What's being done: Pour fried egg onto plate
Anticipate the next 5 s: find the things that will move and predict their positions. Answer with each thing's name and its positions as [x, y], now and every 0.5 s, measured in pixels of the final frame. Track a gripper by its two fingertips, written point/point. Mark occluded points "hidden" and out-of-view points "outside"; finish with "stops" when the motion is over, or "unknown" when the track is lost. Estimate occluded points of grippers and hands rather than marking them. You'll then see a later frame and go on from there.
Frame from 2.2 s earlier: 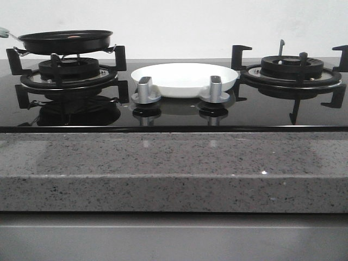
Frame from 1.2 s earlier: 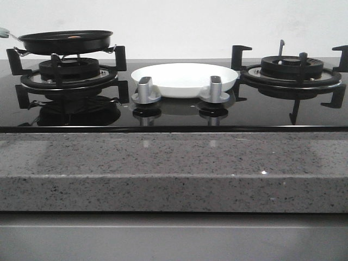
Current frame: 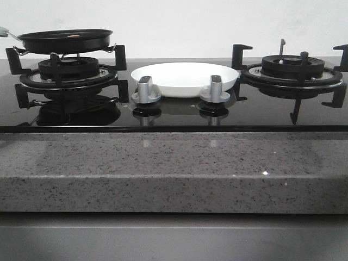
white plate: [184, 80] [184, 80] [184, 80] [184, 80] [184, 80] [184, 80] [184, 78] [185, 70] [186, 61] [185, 19] [193, 65]
robot's right gripper: outside outside outside [250, 17]/[280, 18] [217, 58]/[238, 58] [217, 66]/[237, 66] [219, 67]/[235, 67] [224, 70]/[228, 70] [227, 46]/[229, 46] [233, 9]/[234, 10] [254, 43]/[256, 43]

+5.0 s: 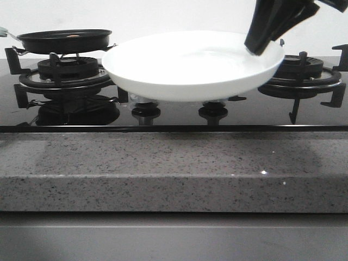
black frying pan: [64, 42] [64, 42] [64, 42] [63, 41] [58, 33] [75, 15] [126, 5] [151, 7] [134, 4] [114, 2] [75, 1]
fried egg: [72, 38] [72, 38] [72, 38] hidden hidden [78, 14] [133, 4] [162, 14] [179, 44] [192, 67] [192, 67]

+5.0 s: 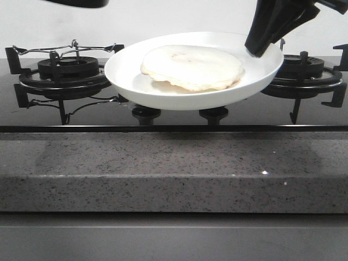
white plate: [195, 71] [195, 71] [195, 71] [195, 71] [195, 71] [195, 71] [193, 68] [177, 44] [183, 76] [182, 79] [182, 80]
black frying pan: [74, 1] [70, 15] [65, 28] [61, 42] stops
fried egg: [192, 67] [192, 67] [192, 67] [192, 67] [192, 67] [192, 67] [191, 65] [176, 41] [180, 75] stops
robot's right gripper: [254, 44]/[256, 45] [254, 44]/[256, 45] [254, 44]/[256, 45] [254, 44]/[256, 45] [254, 44]/[256, 45] [254, 44]/[256, 45] [253, 43]/[255, 43] [232, 27]/[234, 28] [228, 64]/[230, 64] [234, 53]/[244, 56] [256, 24]/[256, 24]

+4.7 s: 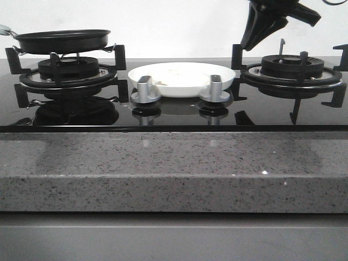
robot's right gripper: [245, 43]/[247, 44] [264, 11]/[264, 11] outside outside outside outside outside outside outside outside outside

